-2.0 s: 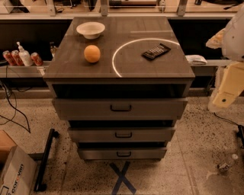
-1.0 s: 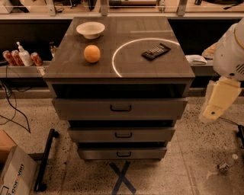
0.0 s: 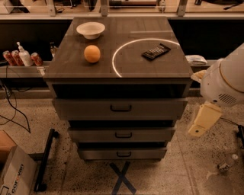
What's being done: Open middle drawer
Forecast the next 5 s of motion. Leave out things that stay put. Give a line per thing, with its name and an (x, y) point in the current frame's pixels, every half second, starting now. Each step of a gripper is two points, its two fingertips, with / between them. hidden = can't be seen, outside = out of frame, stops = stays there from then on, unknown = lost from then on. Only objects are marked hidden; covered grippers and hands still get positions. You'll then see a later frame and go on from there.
robot gripper: (192, 77)/(191, 136) (191, 79)/(187, 138) (187, 85)/(180, 144) (182, 93)/(171, 150) (178, 99)/(164, 154) (173, 104)/(158, 158) (169, 109)/(153, 160) (166, 114)/(150, 162) (165, 118)/(151, 163) (163, 122)/(151, 164) (162, 124)/(150, 165)

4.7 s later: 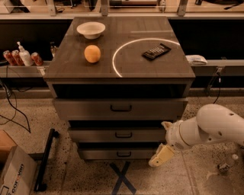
robot gripper: (162, 123)/(151, 164) (161, 125)/(150, 165) (159, 127)/(147, 167) (156, 129)/(143, 168) (156, 131)/(141, 166) (155, 130)/(140, 162) (155, 128)/(140, 158) (154, 125)/(140, 153) (152, 124)/(138, 150) (152, 123)/(137, 147) (151, 123)/(136, 145)

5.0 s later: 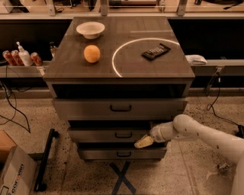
gray drawer with black handle: (122, 132) (122, 135) (122, 138) (122, 137) (122, 136) (122, 136) (122, 136) (122, 136) (122, 137) (122, 140) (122, 143)
robot gripper: (151, 123)/(136, 145) (144, 130)/(138, 141) (141, 135)/(138, 142) (141, 134)/(138, 141) (141, 131)/(138, 139) (147, 125)/(138, 148) (149, 125)/(139, 152) (147, 129)/(140, 151) (146, 133)/(143, 146) (147, 135)/(142, 154) (149, 138)/(142, 162)

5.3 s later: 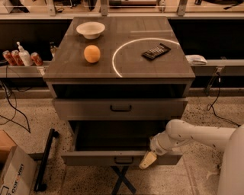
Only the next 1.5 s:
robot gripper: (149, 139)/(141, 167) (148, 140)/(141, 171) (147, 145)/(143, 178) (147, 151)/(144, 183)

